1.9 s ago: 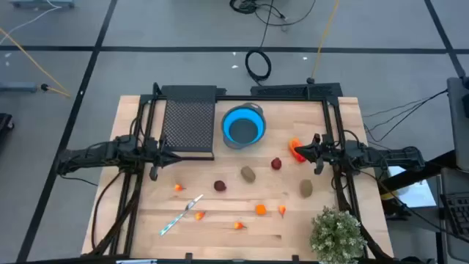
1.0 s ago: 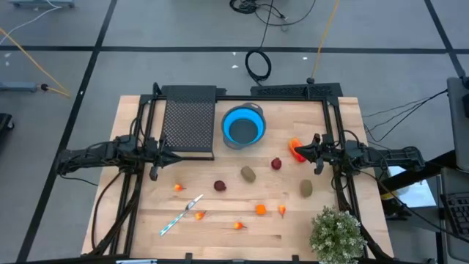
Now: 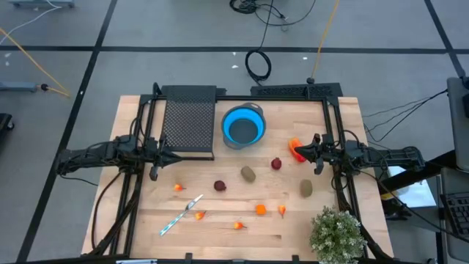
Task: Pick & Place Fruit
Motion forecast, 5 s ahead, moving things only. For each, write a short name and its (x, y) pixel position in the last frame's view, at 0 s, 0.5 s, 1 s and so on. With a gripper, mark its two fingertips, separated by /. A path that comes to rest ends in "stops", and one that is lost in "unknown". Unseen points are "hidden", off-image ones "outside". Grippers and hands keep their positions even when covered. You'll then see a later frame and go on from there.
robot's left gripper: (182, 159)/(181, 161) (182, 159)/(181, 161) (182, 159)/(181, 161) (182, 160)/(181, 161) (182, 160)/(181, 161) (181, 155)/(181, 156) (180, 158)/(180, 159) (179, 155)/(179, 156) (188, 145)/(189, 146) (192, 143)/(192, 145) (192, 142)/(193, 144)
robot's right gripper: (294, 150)/(294, 150) (295, 149)/(295, 149) (295, 148)/(295, 148) (296, 147)/(296, 147) (295, 149)/(295, 149) (286, 145)/(286, 145) (271, 126)/(272, 126) (269, 117)/(272, 114) (263, 114)/(270, 108) (263, 115)/(270, 109) (265, 117)/(271, 112)

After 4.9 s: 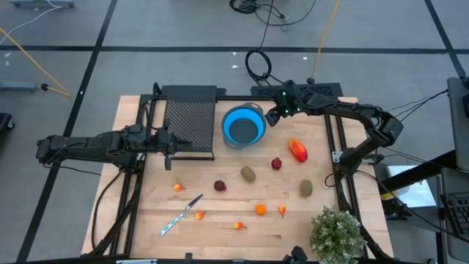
blue and gray collapsible bowl: (243, 125) (244, 125) (244, 126) (245, 128) (248, 131) (244, 124) (240, 116) (235, 109) (231, 105) (226, 103) (216, 98)
robot's left gripper: (192, 143)/(192, 144) (192, 142)/(193, 144) (192, 142)/(193, 143) (192, 142)/(193, 143) (192, 142)/(193, 143) (195, 137)/(195, 138) (207, 129)/(208, 136) (209, 110)/(216, 121) (204, 103)/(212, 112) (203, 104)/(204, 104) (192, 94)/(193, 94)
robot's right gripper: (264, 117)/(271, 111) (262, 123)/(268, 117) (258, 124)/(264, 119) (258, 121)/(261, 118) (258, 117)/(259, 116) (266, 97)/(266, 96) (259, 98)/(260, 97) (251, 94)/(252, 94) (249, 96)/(250, 96) (243, 103)/(246, 100) (244, 104)/(252, 94)

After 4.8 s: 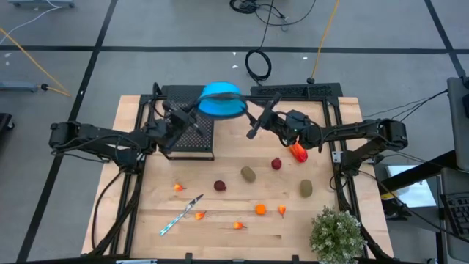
blue and gray collapsible bowl: (221, 101) (208, 92) (194, 83) (197, 88) (194, 94) (192, 90) (190, 89) (188, 94) stops
robot's left gripper: (199, 100)/(200, 100) (175, 86)/(176, 86) (171, 86)/(172, 86) (174, 89)/(175, 89) (174, 93)/(174, 93) (171, 90)/(171, 90) stops
robot's right gripper: (241, 106)/(247, 99) (244, 107)/(253, 96) (246, 112)/(248, 109) (241, 133)/(241, 133) (250, 137)/(250, 137) (269, 140)/(269, 140) (272, 142)/(272, 142) (276, 141)/(276, 141) stops

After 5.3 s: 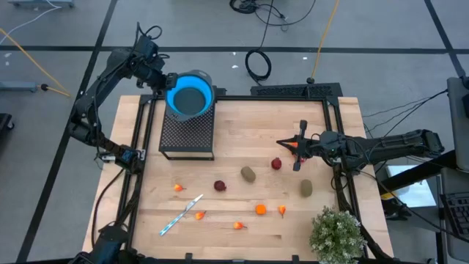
robot's left gripper: (170, 89)/(171, 89) (170, 89)/(174, 89) (169, 88)/(172, 89) (169, 88)/(172, 89) (168, 88)/(173, 88) (164, 86)/(174, 88) (160, 78)/(170, 79) (148, 95)/(159, 97) (137, 108)/(147, 112) (153, 112)/(161, 119) (178, 132)/(180, 143)

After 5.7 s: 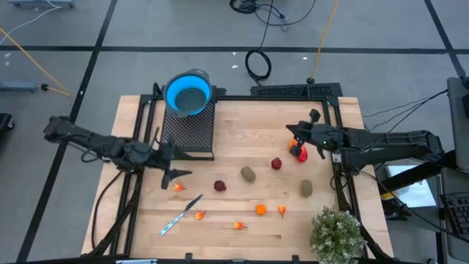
robot's left gripper: (195, 161)/(193, 174) (199, 172)/(196, 186) (196, 170)/(193, 183) (189, 167)/(186, 181) (187, 168)/(183, 182) stops
robot's right gripper: (287, 126)/(287, 126) (294, 133)/(294, 133) (297, 141)/(301, 134) (300, 151)/(306, 137) (303, 154)/(309, 141) (303, 154)/(309, 140) (305, 158)/(311, 145) (300, 157)/(306, 144) (298, 159)/(305, 147) stops

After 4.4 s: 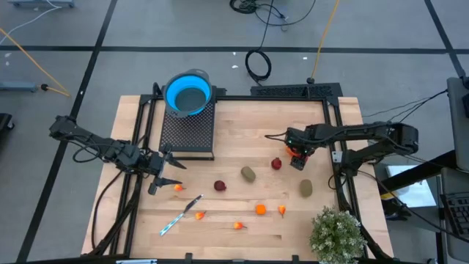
red and yellow mango: (297, 150) (297, 149) (289, 142) (276, 138) (265, 138) (257, 138) (250, 137) (248, 135) (249, 132) stops
robot's left gripper: (187, 170)/(182, 184) (187, 169)/(182, 183) (189, 154)/(187, 168) (197, 148)/(198, 162) (210, 141)/(214, 154) (226, 135)/(230, 148) (231, 131)/(235, 144) (236, 130)/(240, 150) (237, 126)/(243, 145) (246, 121)/(254, 140) (247, 122)/(254, 141)
robot's right gripper: (298, 161)/(304, 149) (298, 159)/(303, 150) (288, 150)/(293, 141) (270, 143)/(273, 131) (263, 146)/(266, 133) (252, 150)/(255, 136) (244, 142)/(250, 130) (243, 135)/(251, 124) stops

